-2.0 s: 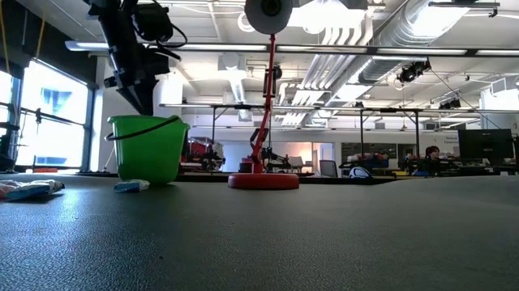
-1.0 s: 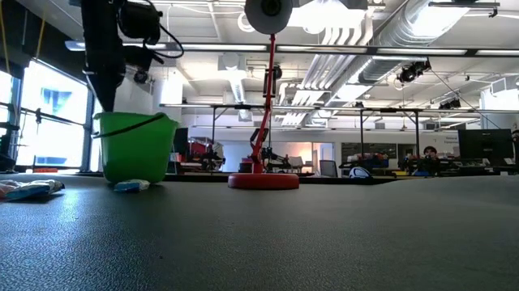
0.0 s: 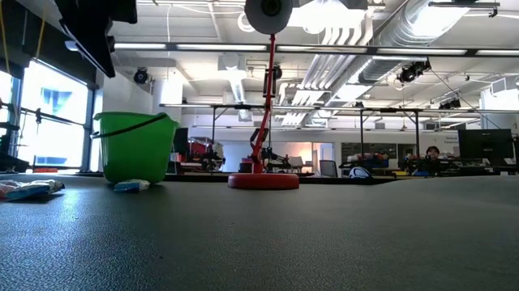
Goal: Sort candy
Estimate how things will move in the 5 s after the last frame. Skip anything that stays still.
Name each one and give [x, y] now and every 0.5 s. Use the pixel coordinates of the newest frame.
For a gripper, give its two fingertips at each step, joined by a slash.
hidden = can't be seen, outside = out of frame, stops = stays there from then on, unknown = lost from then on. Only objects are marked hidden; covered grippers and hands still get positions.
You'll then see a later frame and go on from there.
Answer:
left gripper: [109, 78]/[114, 76] [88, 65]/[95, 63] [61, 50]/[94, 63] [49, 44]/[98, 59] [57, 41]/[111, 47] [68, 37]/[110, 38] [77, 28]/[118, 29] [68, 26]/[116, 25] [61, 51]/[99, 57] [116, 99]/[127, 98] [124, 134]/[135, 133]
right gripper: outside outside outside outside outside outside [179, 2]/[195, 21] [188, 72]/[205, 81] [174, 78]/[193, 87] outside outside

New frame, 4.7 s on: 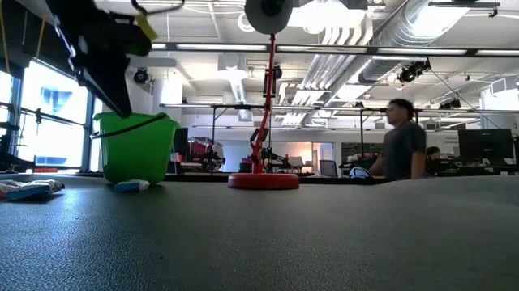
small blue and white wrapped candy: [131, 186] [131, 186] [131, 186] [131, 186] [133, 185] [150, 175] [194, 120] [230, 48] hidden hidden hidden
left gripper: [122, 117]/[130, 115] [125, 143]/[138, 142] [128, 169]/[146, 170] [131, 184]/[150, 184] [134, 188]/[148, 187] [151, 179]/[158, 178] [197, 126]/[204, 124] [235, 56]/[241, 53] outside outside outside

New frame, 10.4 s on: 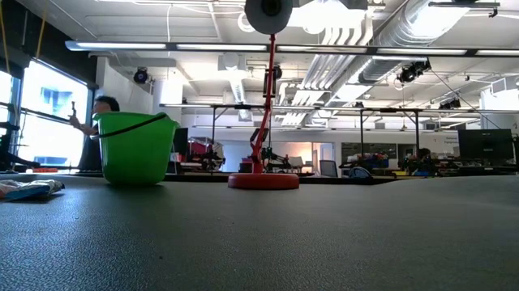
left gripper: outside outside outside outside outside [57, 66]/[75, 63] [49, 87]/[71, 84] [41, 108]/[66, 105] [31, 147]/[57, 145] [27, 176]/[53, 177] [27, 185]/[53, 189]
right gripper: outside outside outside outside outside [417, 52]/[430, 63] [401, 64]/[410, 73] [384, 77]/[390, 82] [372, 78]/[380, 84] [366, 79]/[374, 85] [365, 79]/[373, 85]

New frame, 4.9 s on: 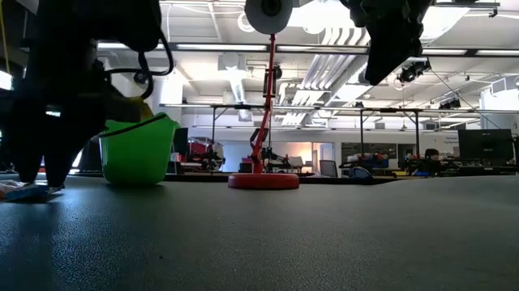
blue and white candy packet: [34, 190] [33, 187] [62, 185] [166, 131] hidden hidden hidden hidden hidden hidden hidden
left gripper: [27, 183]/[55, 188] [29, 195]/[42, 197] [56, 197]/[66, 199] [165, 140]/[172, 138] [207, 92]/[213, 88] [229, 50]/[232, 45] [250, 8]/[252, 2] [255, 0]/[256, 0] stops
right gripper: [366, 79]/[374, 85] [363, 78]/[371, 84] [350, 70]/[358, 77] [324, 51]/[332, 61] [300, 34]/[308, 44] [278, 18]/[286, 28] [256, 2]/[263, 11] [254, 0]/[258, 2] [251, 0]/[253, 0] stops

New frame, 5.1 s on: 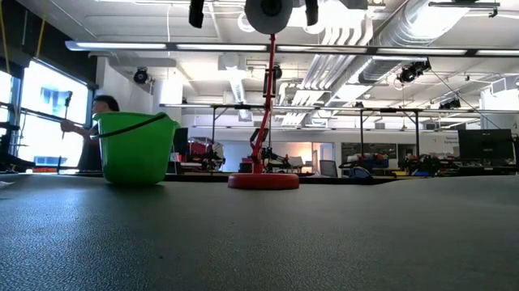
left gripper: [257, 0]/[259, 0] [259, 0]/[261, 0] [240, 7]/[242, 0] [218, 13]/[221, 0] [213, 21]/[220, 3] [211, 25]/[219, 4] [149, 56]/[163, 40] [72, 95]/[93, 85] [8, 125]/[32, 121] [0, 150]/[2, 150] [0, 178]/[0, 179]
right gripper: [251, 0]/[252, 0] [251, 0]/[253, 0] [274, 0]/[276, 0] outside outside outside outside outside [487, 44]/[493, 44] [472, 48]/[477, 49] [470, 44]/[475, 45]

